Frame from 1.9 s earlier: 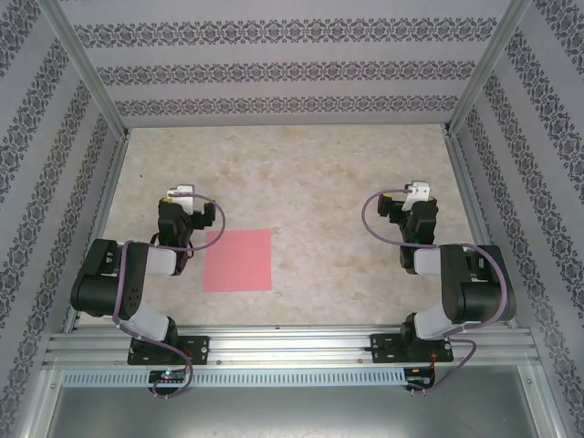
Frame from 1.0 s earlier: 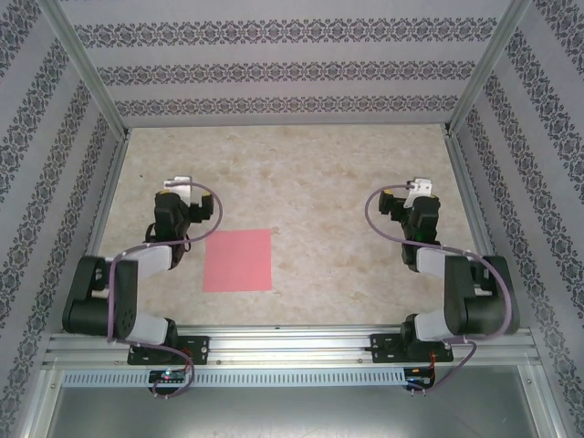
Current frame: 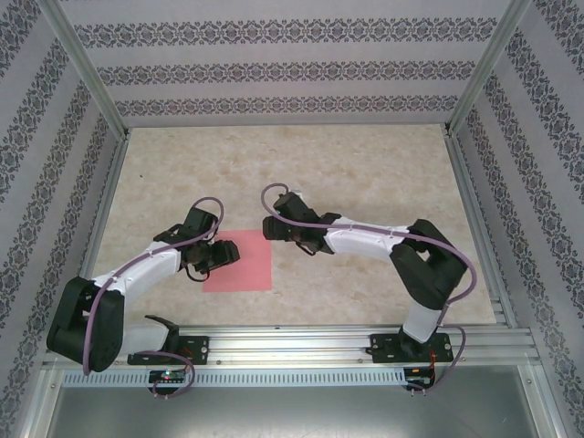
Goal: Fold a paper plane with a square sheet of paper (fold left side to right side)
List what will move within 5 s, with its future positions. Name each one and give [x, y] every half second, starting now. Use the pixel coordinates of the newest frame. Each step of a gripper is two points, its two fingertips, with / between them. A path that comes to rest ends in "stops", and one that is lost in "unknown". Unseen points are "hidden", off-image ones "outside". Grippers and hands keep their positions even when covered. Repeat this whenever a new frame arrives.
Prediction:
pink paper sheet: [237, 261] [237, 261] [237, 261] [234, 260] [254, 249] [275, 232] [290, 213] [304, 194] [306, 210] [296, 240] [294, 249]
robot's left gripper: [219, 265]/[235, 258] [215, 277]/[232, 270] [214, 279]/[231, 273] [214, 279]/[230, 273] [218, 270]/[235, 262] [230, 239]/[247, 232] [259, 192]/[276, 189] [285, 183]/[290, 186] [287, 194]/[287, 194] [272, 248]/[272, 248] [269, 248]/[276, 245]
robot's right gripper: [269, 227]/[290, 226] [251, 233]/[274, 231] [246, 241]/[269, 239] [243, 250]/[259, 248] [256, 248]/[262, 248] [293, 212]/[297, 213] [325, 189]/[326, 190] [327, 182]/[327, 182] [332, 185]/[340, 187] [332, 227]/[348, 235] [309, 244]/[319, 249]

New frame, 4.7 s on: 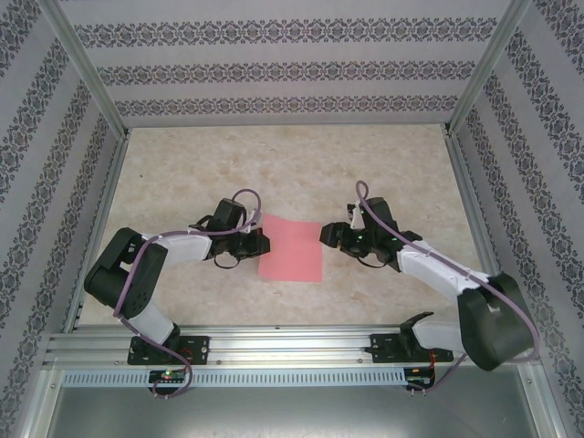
pink paper sheet: [291, 250] [295, 249] [300, 248] [304, 247] stops
robot's left gripper: [270, 249]/[271, 249] [269, 247]/[279, 243] [288, 244]/[299, 240] [294, 247]/[306, 243] [297, 246]/[308, 242] [286, 241]/[301, 238] [282, 245]/[299, 242] [285, 247]/[301, 246] stops
robot's right gripper: [320, 237]/[332, 243] [307, 244]/[317, 249] [306, 243]/[316, 249] [314, 222]/[325, 231] [306, 229]/[311, 236] [310, 231]/[310, 231] [317, 235]/[317, 235] [319, 233]/[326, 237] [333, 230]/[343, 236] stops

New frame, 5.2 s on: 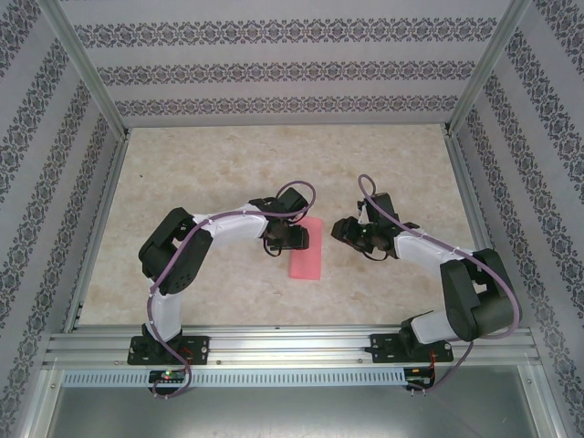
robot's right gripper: [332, 233]/[342, 239] [328, 236]/[337, 242] [322, 242]/[329, 246] [318, 241]/[324, 244] [319, 241]/[325, 244] [319, 241]/[325, 244] [320, 241]/[326, 244] [322, 237]/[328, 241] [325, 234]/[331, 238] [325, 235]/[332, 239] [319, 241]/[323, 243]

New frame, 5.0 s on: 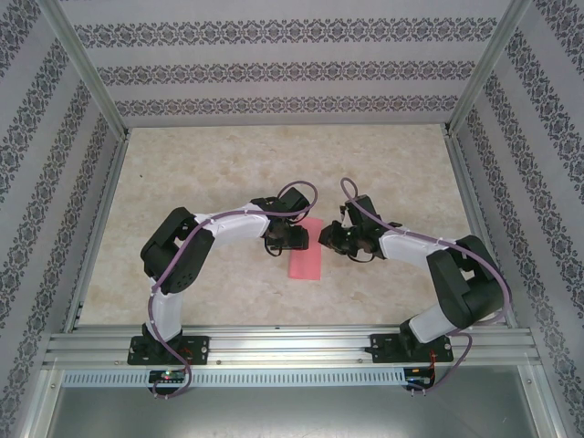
robot's left gripper: [286, 247]/[302, 247] [286, 248]/[302, 247] [286, 247]/[303, 247] [286, 247]/[303, 247] [286, 247]/[303, 247] [281, 248]/[299, 247] [304, 242]/[311, 240] [294, 252]/[300, 251] stops
robot's right gripper: [319, 241]/[323, 243] [317, 243]/[321, 246] [320, 241]/[324, 244] [318, 245]/[319, 246] [316, 249]/[317, 250] [315, 249]/[317, 250] [315, 249]/[317, 250] [315, 249]/[317, 250] [315, 240]/[317, 241] [302, 226]/[304, 227] [301, 230]/[303, 230]

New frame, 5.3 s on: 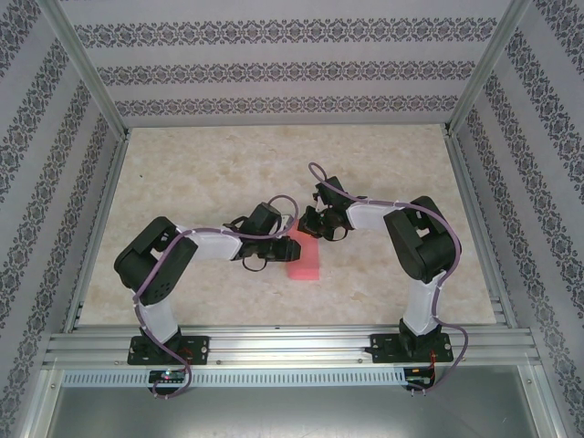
robot's left gripper: [293, 256]/[299, 256] [294, 269]/[301, 270] [292, 282]/[300, 284] [295, 248]/[304, 248] [297, 260]/[305, 260] [297, 261]/[305, 260] [297, 261]/[305, 260] [297, 260]/[305, 260] [300, 256]/[310, 254] [298, 251]/[308, 250] [292, 239]/[302, 237]
robot's right gripper: [300, 231]/[301, 231] [300, 231]/[301, 231] [300, 231]/[301, 231] [300, 231]/[301, 231] [300, 230]/[301, 231] [307, 216]/[313, 219] [318, 259]/[320, 259] [314, 274]/[315, 274] stops

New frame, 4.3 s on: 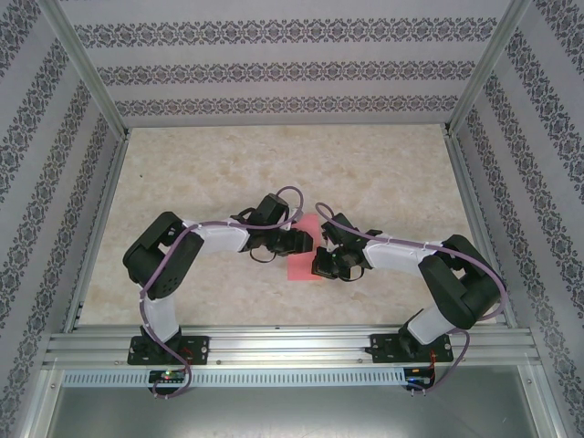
robot's left gripper: [303, 251]/[312, 248] [295, 249]/[304, 247] [291, 222]/[301, 220] [284, 217]/[295, 214] [281, 221]/[291, 219] [296, 241]/[306, 238] [295, 228]/[305, 225] [284, 207]/[295, 203] [271, 226]/[283, 224] [290, 249]/[301, 248] [291, 252]/[301, 250]
robot's right gripper: [314, 273]/[316, 274] [315, 273]/[316, 274] [315, 273]/[316, 274] [315, 272]/[317, 272] [315, 272]/[317, 272] [315, 272]/[317, 272] [316, 272]/[317, 272] [315, 271]/[317, 272] [324, 241]/[336, 245] [326, 251]/[337, 255] [326, 252]/[336, 257]

